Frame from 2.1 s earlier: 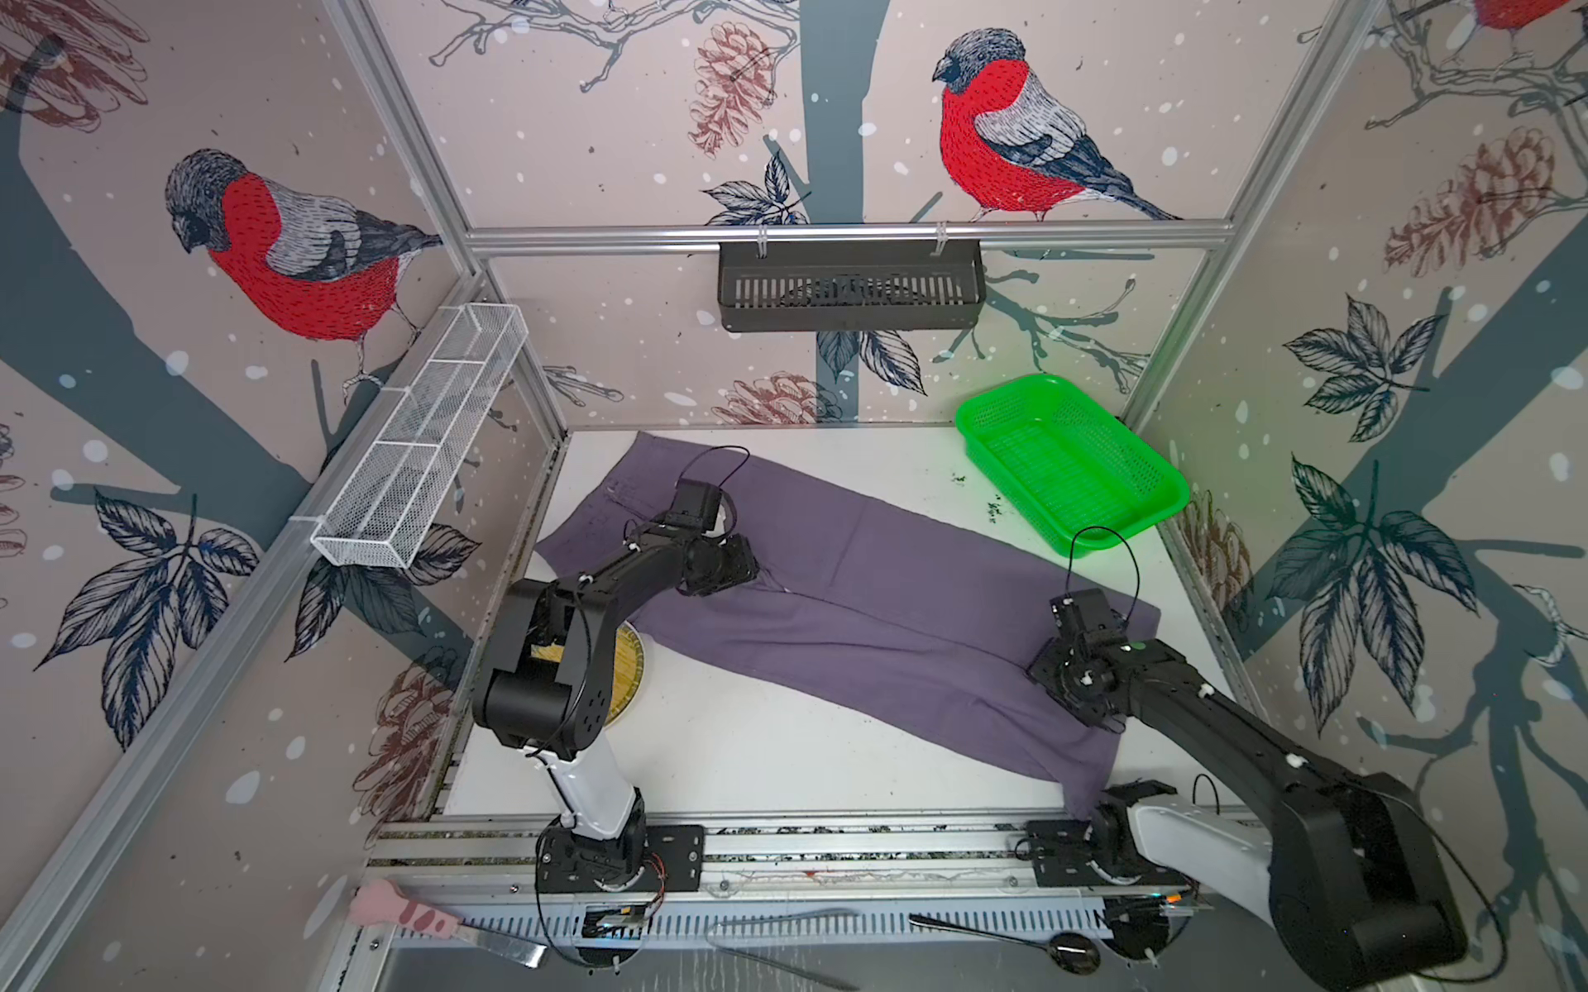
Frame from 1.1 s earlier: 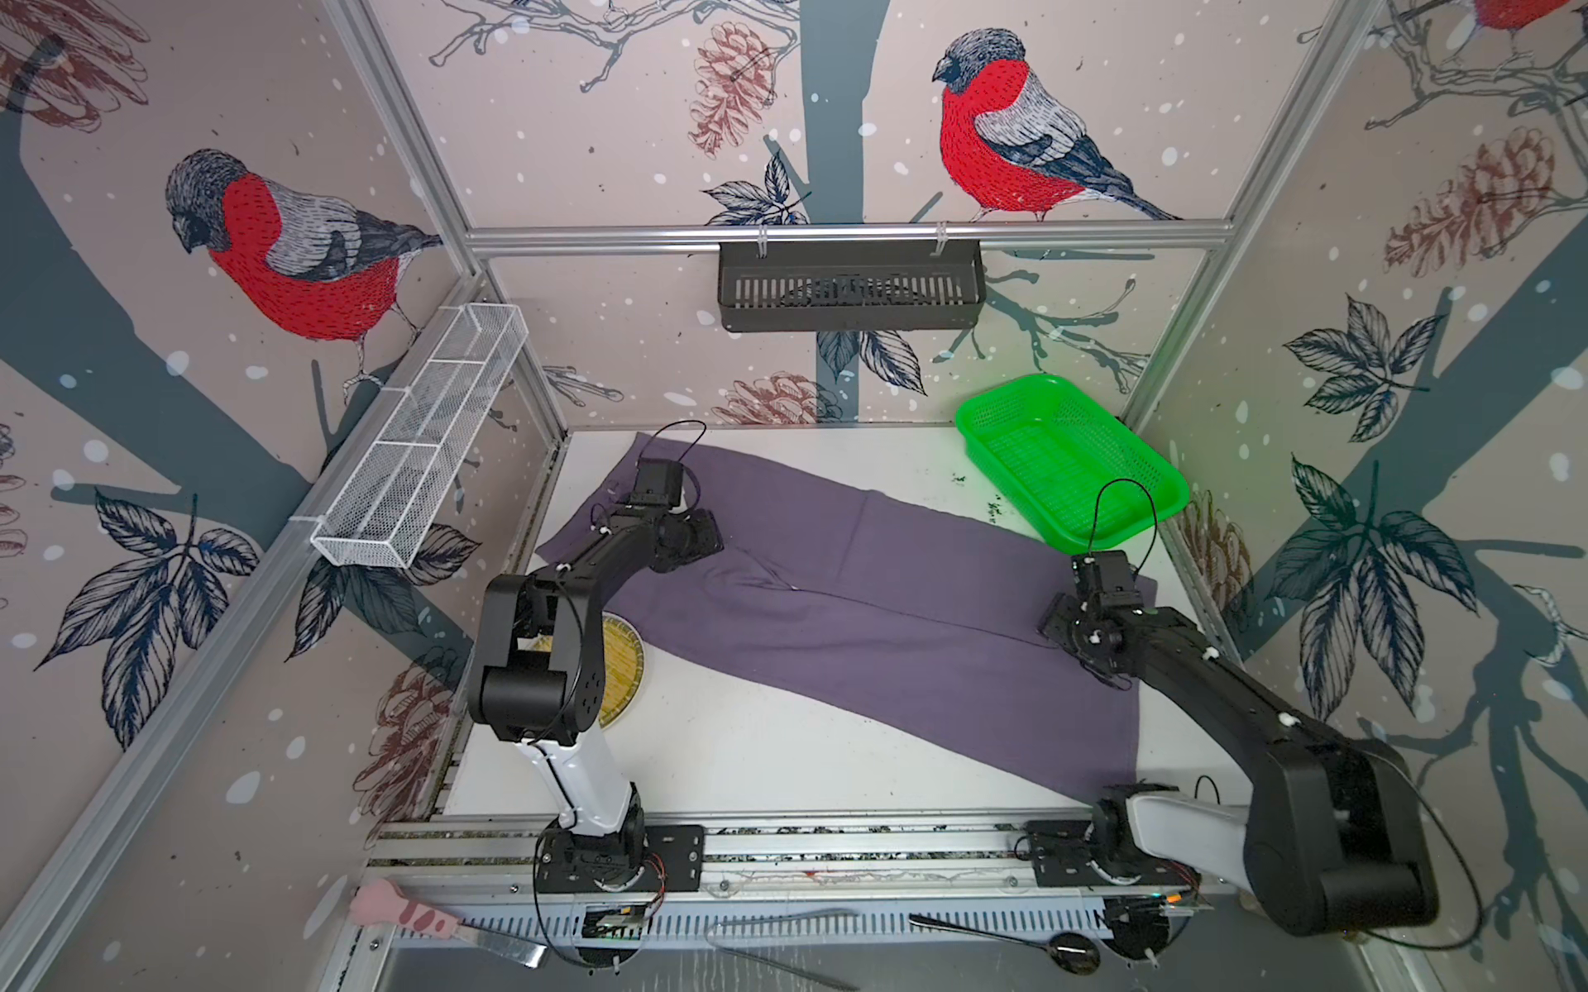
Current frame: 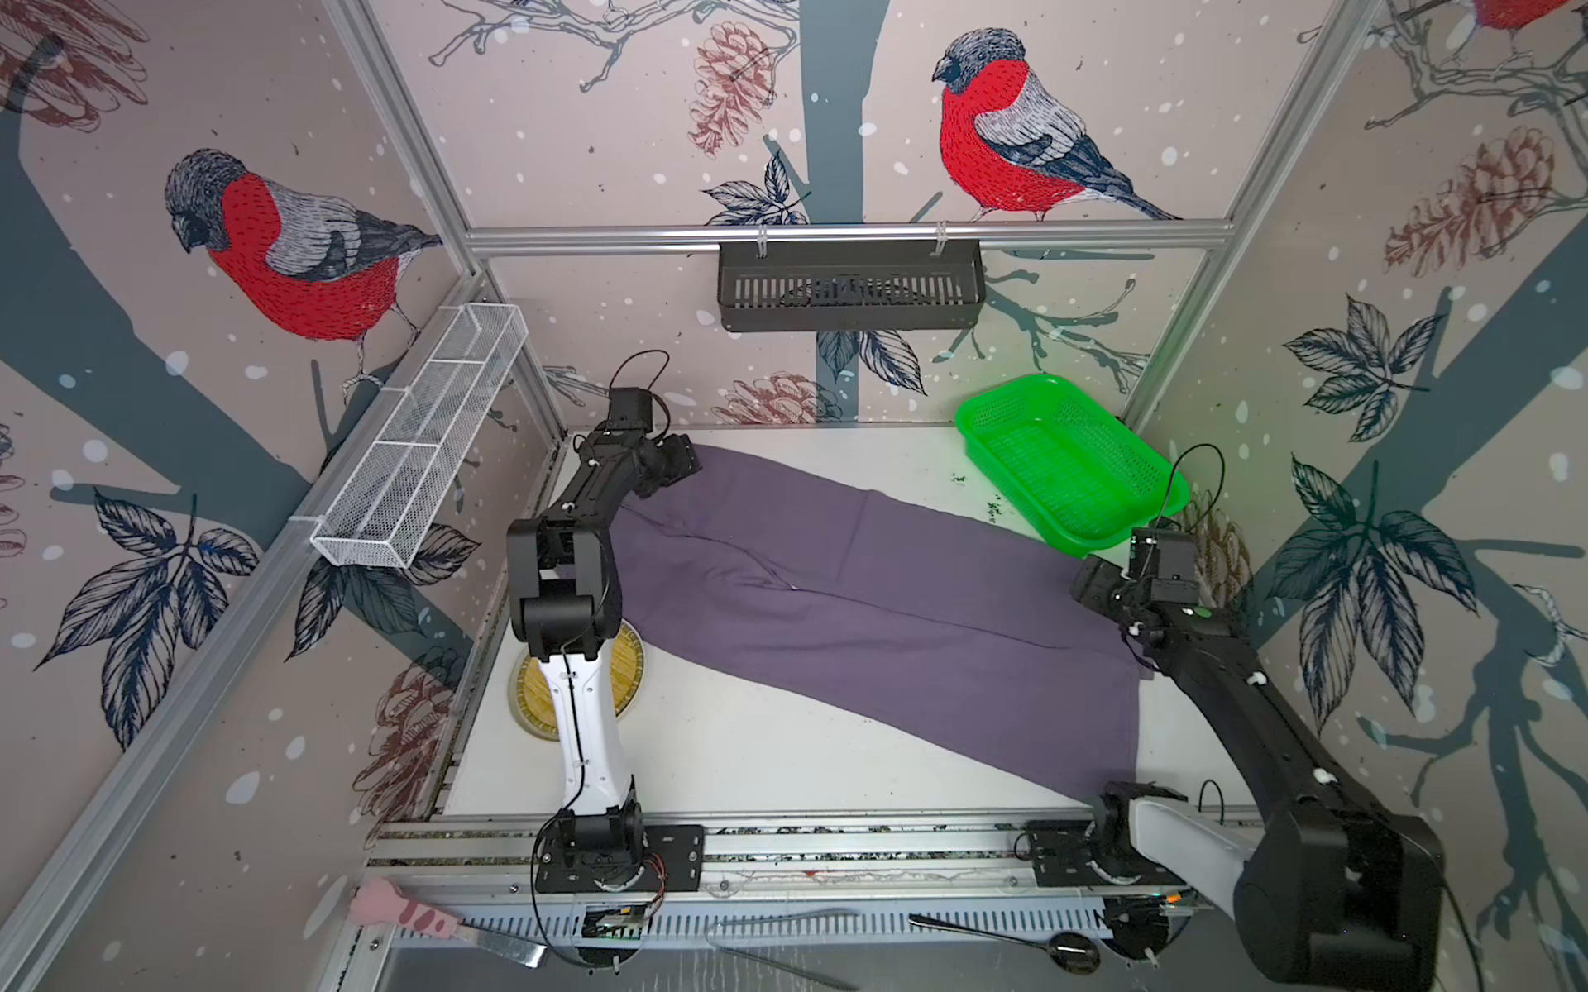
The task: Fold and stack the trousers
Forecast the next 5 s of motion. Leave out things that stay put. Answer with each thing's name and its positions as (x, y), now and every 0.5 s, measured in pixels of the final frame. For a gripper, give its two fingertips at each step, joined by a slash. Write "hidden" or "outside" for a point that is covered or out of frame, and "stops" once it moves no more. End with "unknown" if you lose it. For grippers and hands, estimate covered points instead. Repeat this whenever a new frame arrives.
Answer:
robot's left gripper: (664, 478)/(698, 461) (644, 462)/(679, 449) (616, 451)/(650, 440) (618, 459)/(651, 451) (626, 460)/(649, 455) (644, 458)/(646, 458) (627, 452)/(630, 451) (626, 448)/(629, 447) (628, 446)/(630, 446) (621, 450)/(623, 449) (604, 458)/(606, 457)
robot's right gripper: (1083, 575)/(1135, 600) (1101, 569)/(1155, 595) (1110, 575)/(1164, 602) (1113, 576)/(1167, 603) (1116, 578)/(1170, 605) (1117, 581)/(1168, 609) (1123, 569)/(1168, 595) (1116, 574)/(1156, 595) (1122, 576)/(1130, 579) (1152, 561)/(1155, 563) (1181, 559)/(1185, 562)

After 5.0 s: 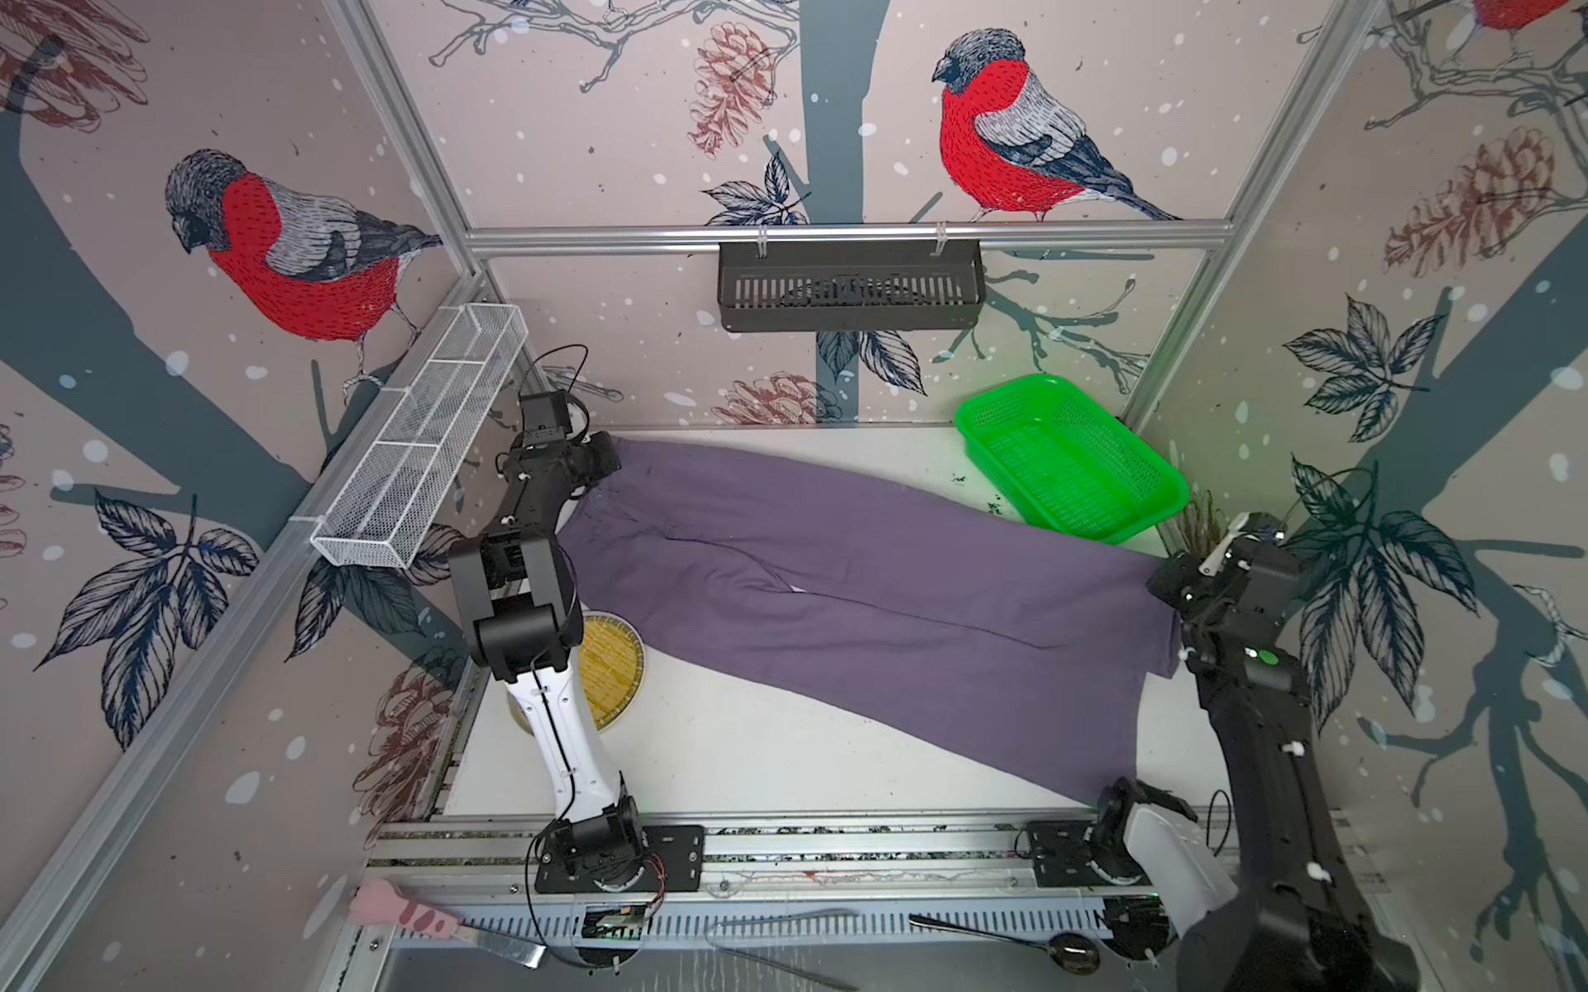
purple trousers: (866, 600) (864, 613) (863, 631) (852, 639) (845, 642) (844, 634) (844, 610) (846, 601) (863, 591) (860, 598) (853, 604)
robot's left gripper: (604, 458)/(606, 457) (576, 473)/(579, 472) (549, 505)/(552, 503) (546, 516)/(549, 513) (591, 535)/(594, 533) (612, 551)/(615, 549) (605, 538)/(608, 536) (599, 497)/(602, 496) (580, 489)/(583, 488) (568, 498)/(571, 496) (564, 515)/(567, 513)
robot's right gripper: (1181, 559)/(1184, 562) (1197, 584)/(1201, 587) (1191, 615)/(1195, 619) (1132, 641)/(1135, 645) (1050, 664)/(1053, 667) (1047, 664)/(1050, 666) (1072, 621)/(1075, 623) (1121, 569)/(1124, 572) (1211, 582)/(1213, 585) (1215, 605)/(1218, 608) (1185, 638)/(1196, 652)

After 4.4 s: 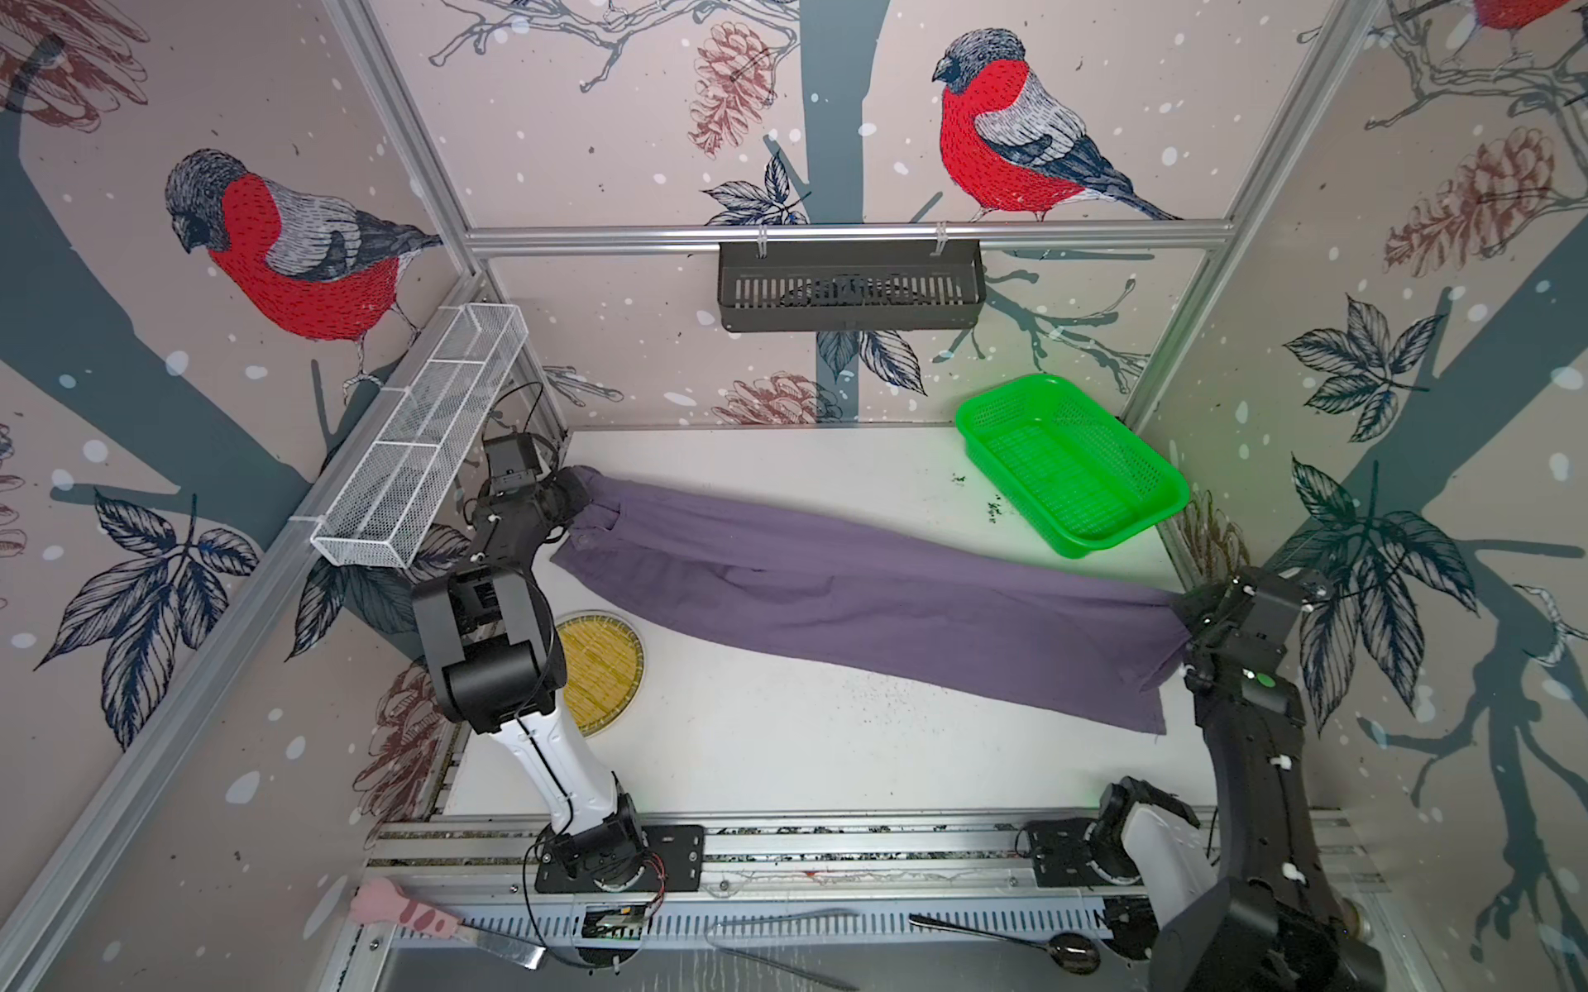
robot's left gripper: (569, 496)/(572, 494) (565, 512)/(567, 511) (550, 519)/(565, 510) (540, 518)/(571, 498) (612, 513)/(637, 487) (603, 514)/(624, 490) (613, 521)/(619, 515) (606, 502)/(606, 502) (599, 487)/(600, 487) (595, 482)/(595, 481) (597, 462)/(598, 462)
robot's right gripper: (1218, 600)/(1221, 604) (1186, 635)/(1197, 649) (1175, 620)/(1199, 648) (1061, 576)/(1098, 587) (958, 591)/(996, 579) (937, 604)/(972, 589) (922, 609)/(955, 593) (922, 609)/(955, 592) (895, 606)/(924, 579) (832, 588)/(850, 562) (801, 587)/(808, 571)

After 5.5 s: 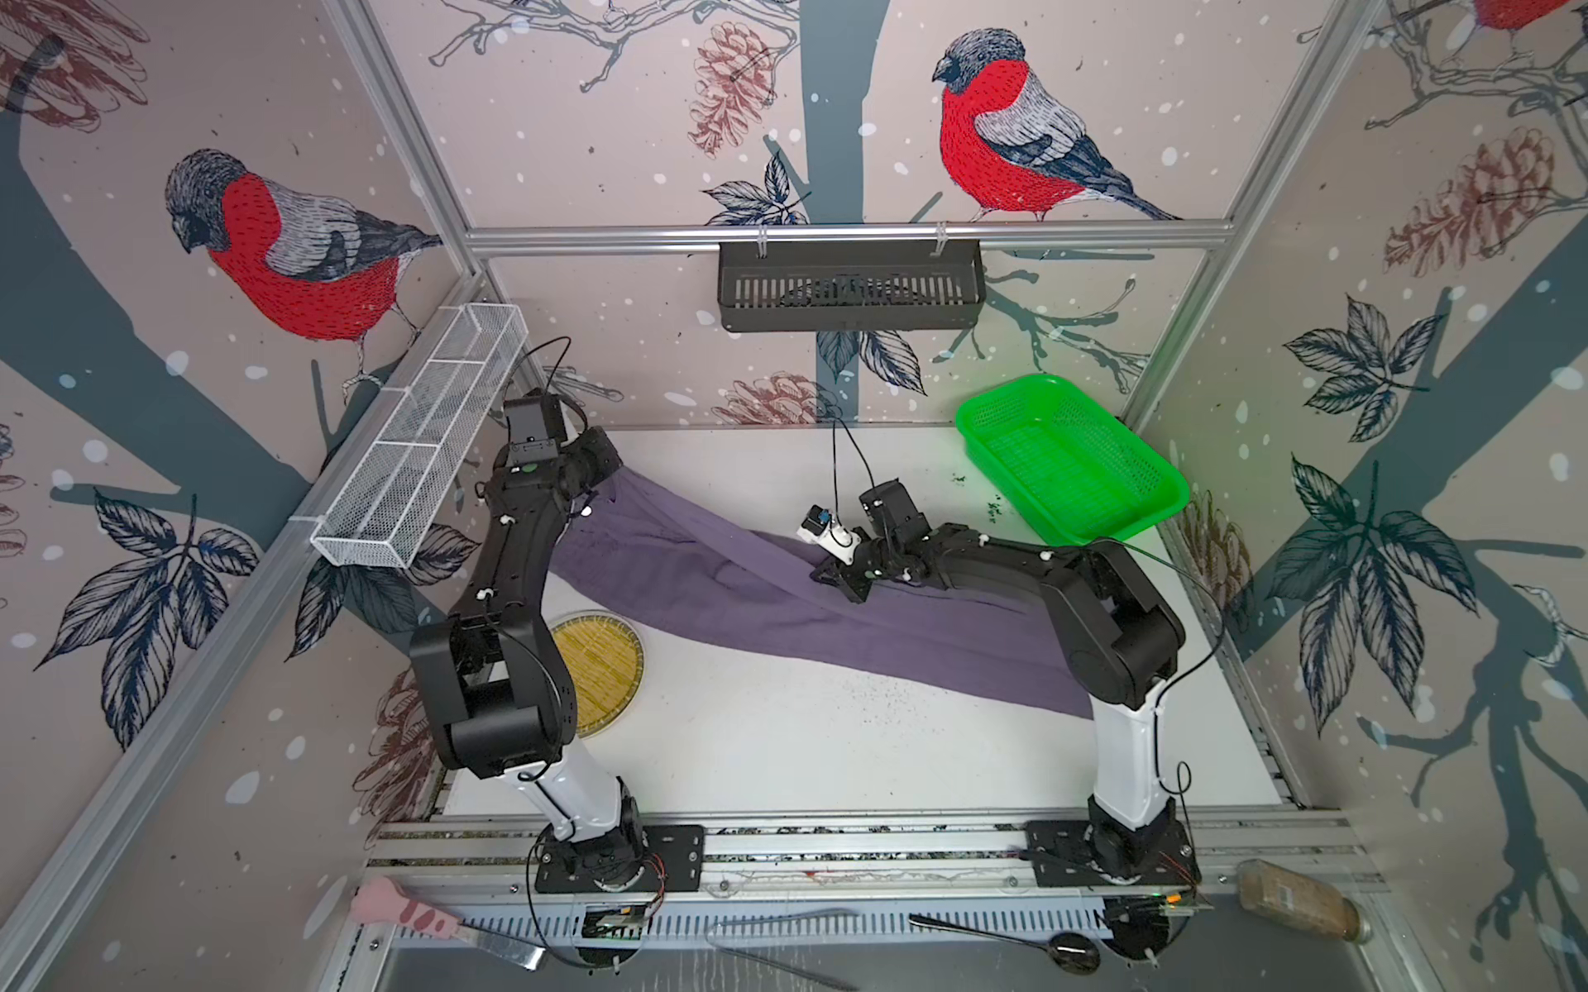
robot's left gripper: (604, 453)/(604, 453) (603, 433)/(604, 433) (597, 466)/(598, 466) (581, 527)/(582, 527) (570, 554)/(571, 554) (563, 574)/(563, 574) (548, 579)/(560, 572) (559, 556)/(590, 538) (695, 558)/(727, 547) (802, 564)/(833, 560) (811, 583)/(842, 581)
robot's right gripper: (811, 578)/(813, 574) (819, 543)/(820, 542) (811, 573)/(812, 572) (804, 623)/(804, 622) (791, 661)/(792, 656) (786, 652)/(789, 644) (793, 680)/(800, 654) (851, 628)/(869, 601) (963, 593)/(997, 597) (1014, 602)/(1039, 622) (992, 618)/(1014, 636)

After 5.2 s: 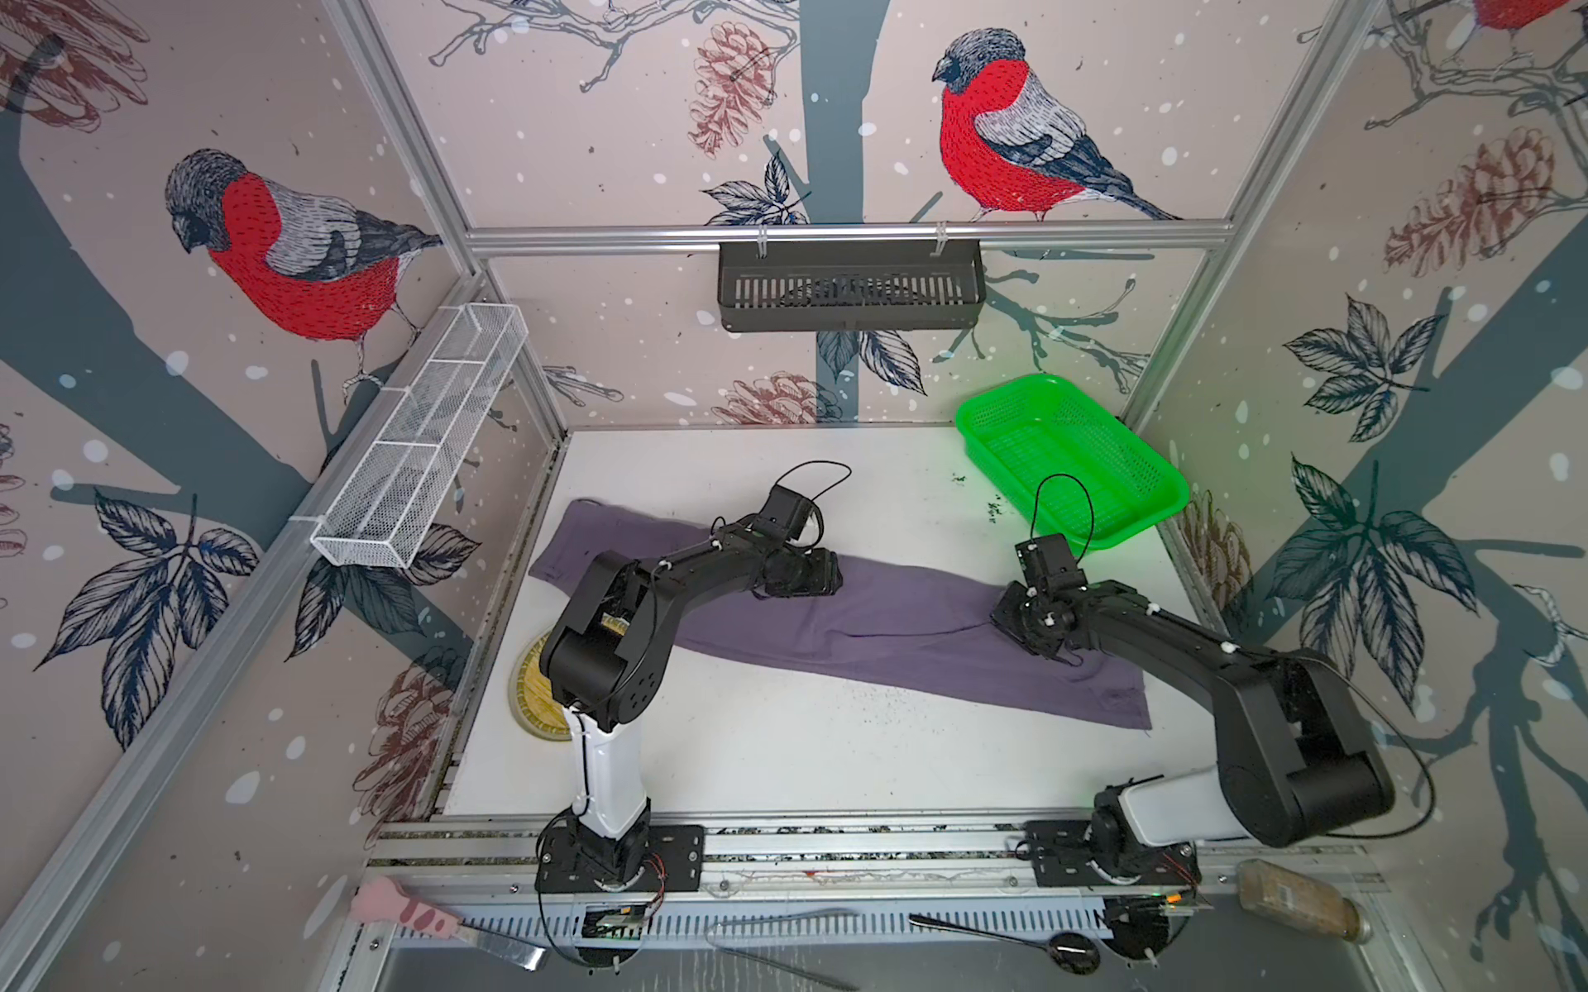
robot's right gripper: (995, 618)/(1012, 630) (1005, 624)/(1006, 625) (1026, 694)/(1031, 698) (1080, 633)/(1107, 663) (1101, 651)/(1133, 685) (1104, 655)/(1106, 656) (1005, 560)/(1008, 559) (938, 616)/(941, 613) (920, 580)/(950, 574) (896, 605)/(922, 612) (905, 622)/(917, 623)

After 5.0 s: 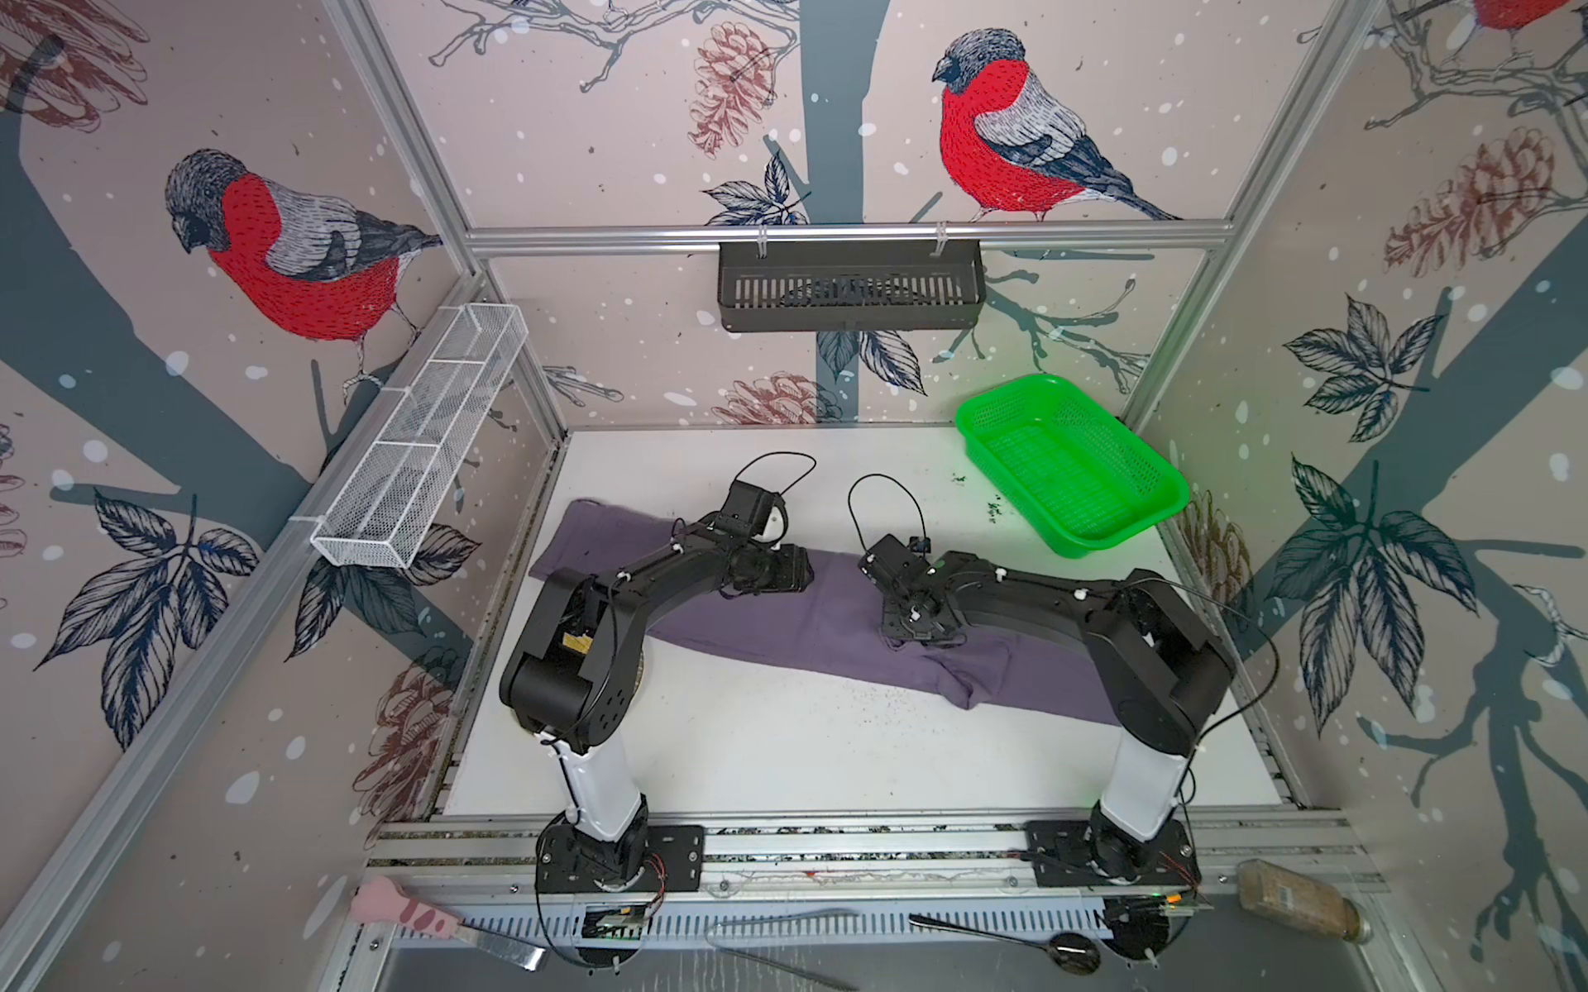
robot's right gripper: (905, 622)/(917, 623) (957, 605)/(958, 606) (1085, 607)/(1087, 607) (1109, 580)/(1111, 581) (1120, 544)/(1121, 544) (1116, 540)/(1118, 541) (1132, 590)/(1141, 597) (1133, 587)/(1156, 603) (1124, 617)/(1153, 641) (1124, 616)/(1144, 633) (1132, 611)/(1134, 613)

